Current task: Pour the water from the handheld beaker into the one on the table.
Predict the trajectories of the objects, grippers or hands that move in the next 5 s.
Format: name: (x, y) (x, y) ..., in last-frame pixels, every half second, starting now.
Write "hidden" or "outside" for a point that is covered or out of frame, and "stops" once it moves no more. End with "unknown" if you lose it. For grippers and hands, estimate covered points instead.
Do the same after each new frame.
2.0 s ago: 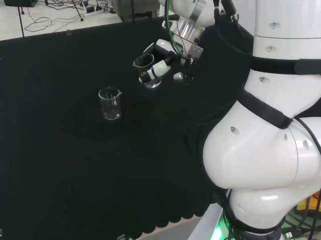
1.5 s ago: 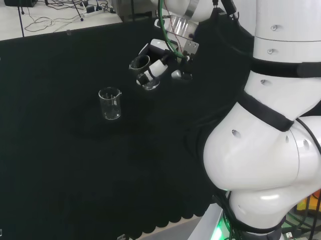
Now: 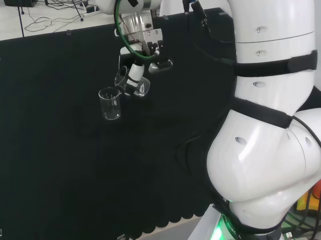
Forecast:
clear glass beaker: (132, 82) (131, 82) (130, 83) (128, 83) (126, 83) (125, 83) (125, 82) stops

